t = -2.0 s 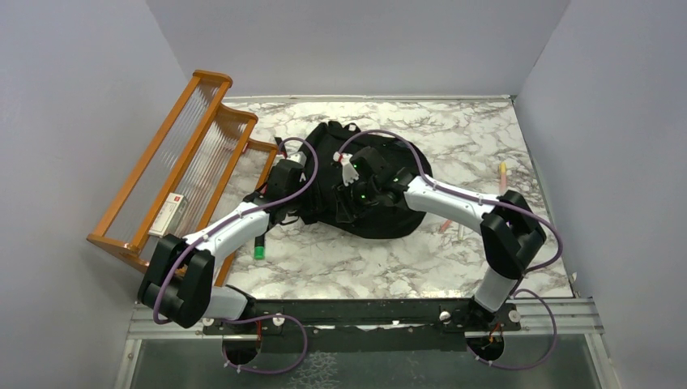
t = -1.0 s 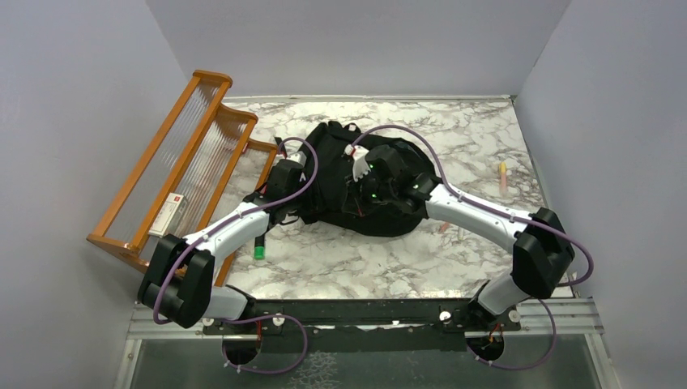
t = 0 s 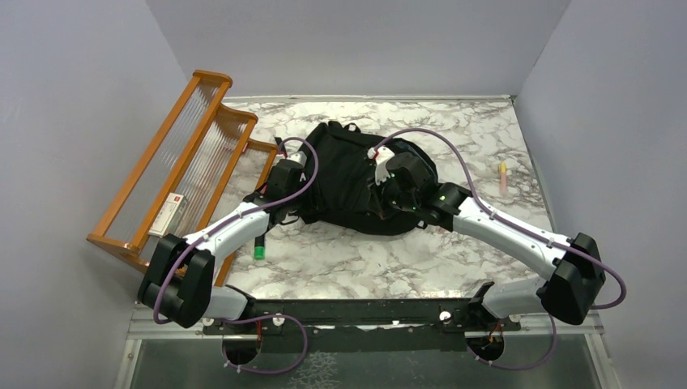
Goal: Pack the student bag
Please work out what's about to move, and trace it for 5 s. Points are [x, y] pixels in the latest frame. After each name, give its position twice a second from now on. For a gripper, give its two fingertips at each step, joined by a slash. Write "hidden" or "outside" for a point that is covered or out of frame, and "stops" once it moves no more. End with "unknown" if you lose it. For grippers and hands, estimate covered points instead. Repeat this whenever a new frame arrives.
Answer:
robot's left gripper: [310, 206]/[327, 203] [311, 207]/[328, 204] [310, 207]/[327, 204] [304, 198]/[324, 195] [306, 187]/[327, 185] [310, 183]/[331, 182] stops
robot's right gripper: [369, 204]/[369, 204] [347, 209]/[347, 209] [324, 214]/[324, 214] [329, 181]/[338, 175] [379, 138]/[387, 136] [387, 146]/[397, 144] [385, 144]/[395, 142] [382, 153]/[392, 151] [387, 148]/[399, 145] [383, 145]/[396, 141] [382, 153]/[394, 149]

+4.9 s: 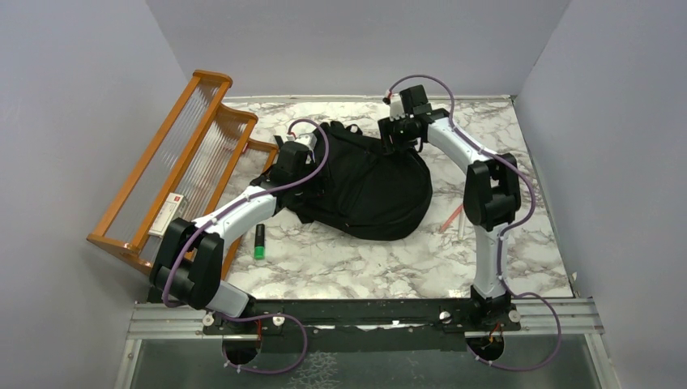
robot's left gripper: [314, 186]/[335, 185] [320, 179]/[341, 179] [340, 179]/[361, 183] [341, 183]/[362, 187] stops
robot's right gripper: [382, 152]/[394, 148] [386, 149]/[398, 145] [383, 147]/[396, 142] [381, 158]/[393, 154] [385, 149]/[399, 144] [384, 149]/[397, 144] [384, 157]/[397, 153] [385, 152]/[397, 147] [384, 156]/[389, 154] [390, 142]/[390, 142] [400, 145]/[400, 145]

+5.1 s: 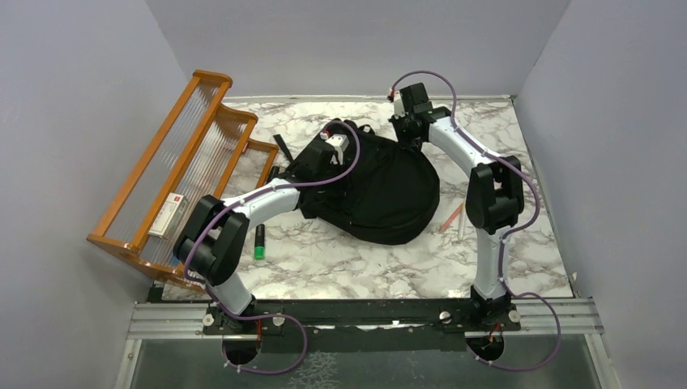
black backpack: [367, 185] [370, 186] [353, 175] stops
robot's left gripper: [344, 186]/[354, 188] [348, 178]/[348, 178] [333, 158]/[333, 158] [332, 160]/[332, 160] [332, 160]/[332, 160] [331, 160]/[334, 160] [331, 155]/[340, 157] [367, 180]/[377, 185] [380, 190]/[391, 195] [381, 197]/[390, 201] [388, 192]/[390, 193]
robot's right gripper: [403, 145]/[403, 145] [404, 159]/[404, 159] [405, 179]/[406, 179] [403, 179]/[407, 179] [406, 180]/[406, 180] [400, 183]/[400, 183] [395, 195]/[395, 195] [387, 191]/[387, 191] stops

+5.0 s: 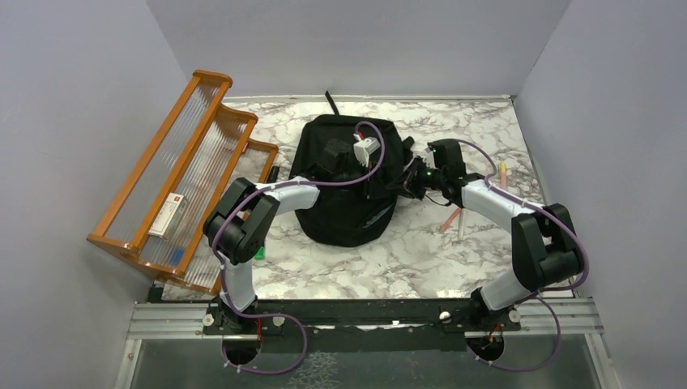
robot's left gripper: [388, 193]/[390, 193] [389, 194]/[389, 194] [389, 194]/[389, 194] [390, 195]/[390, 195] [390, 192]/[392, 193] [391, 194]/[391, 194] [390, 194]/[390, 194] [390, 191]/[390, 191] [383, 197]/[383, 197] [370, 212]/[370, 212] [373, 207]/[373, 207]
robot's right gripper: [386, 188]/[386, 189] [394, 182]/[402, 188] [395, 185]/[407, 193] [391, 187]/[394, 189] [392, 188]/[393, 189] [392, 188]/[393, 189] [391, 181]/[399, 185] [394, 180]/[395, 180] [398, 170]/[398, 170] [408, 159]/[408, 159] [416, 146]/[425, 152]

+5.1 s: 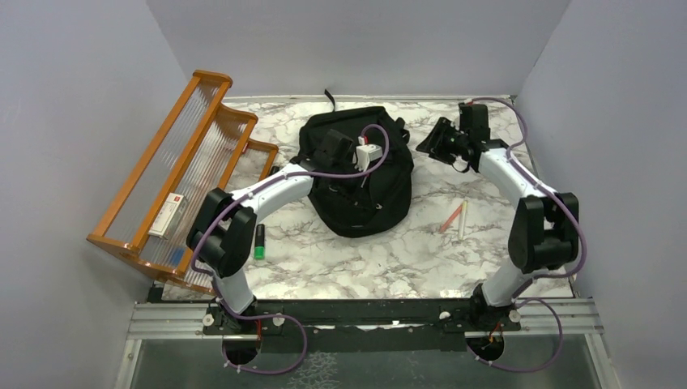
black backpack: [356, 169] [356, 169] [356, 169] [357, 168] [362, 163] [367, 156] [367, 156] [368, 156] [372, 155] [375, 154] [379, 153]
robot's left gripper: [373, 207]/[373, 207] [378, 204]/[378, 204] [380, 206]/[380, 206] [381, 205]/[381, 205] [383, 202]/[383, 202] [382, 202]/[382, 202] [385, 198]/[385, 198] [386, 196]/[386, 196] [385, 198]/[385, 198] [383, 197]/[383, 197] [376, 189]/[376, 189]
robot's right gripper: [417, 149]/[427, 155] [400, 175]/[411, 185] [387, 187]/[396, 194] [398, 190]/[398, 190] [410, 175]/[410, 175] [424, 152]/[424, 152] [418, 168]/[429, 177] [395, 186]/[405, 196] [398, 193]/[398, 193] [416, 191]/[416, 191] [435, 185]/[435, 185]

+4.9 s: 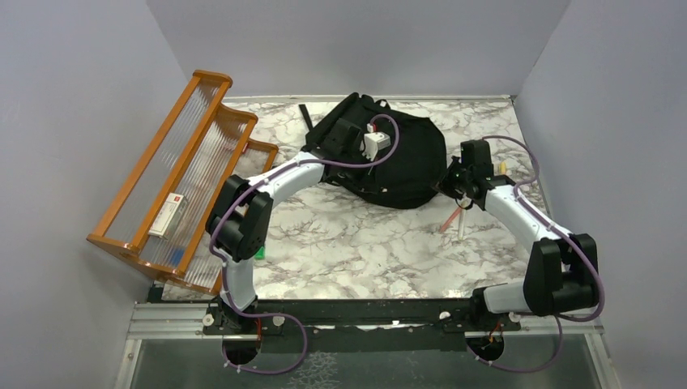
robot's left gripper: [376, 190]/[376, 190] [356, 172]/[356, 172] [345, 162]/[355, 167] [332, 136]/[349, 140] [309, 133]/[330, 135] [322, 137]/[336, 140] [326, 156]/[326, 156] [315, 150]/[327, 152] [364, 112]/[379, 117] [380, 113]/[394, 119] [380, 120]/[392, 124]
robot's right gripper: [435, 186]/[435, 186] [437, 183]/[437, 183] [428, 183]/[428, 183] [450, 181]/[450, 181] [450, 181]/[455, 183] [444, 179]/[453, 183] [438, 176]/[447, 180] [427, 164]/[435, 167] [404, 166]/[410, 170] [398, 166]/[403, 171] [397, 166]/[403, 171]

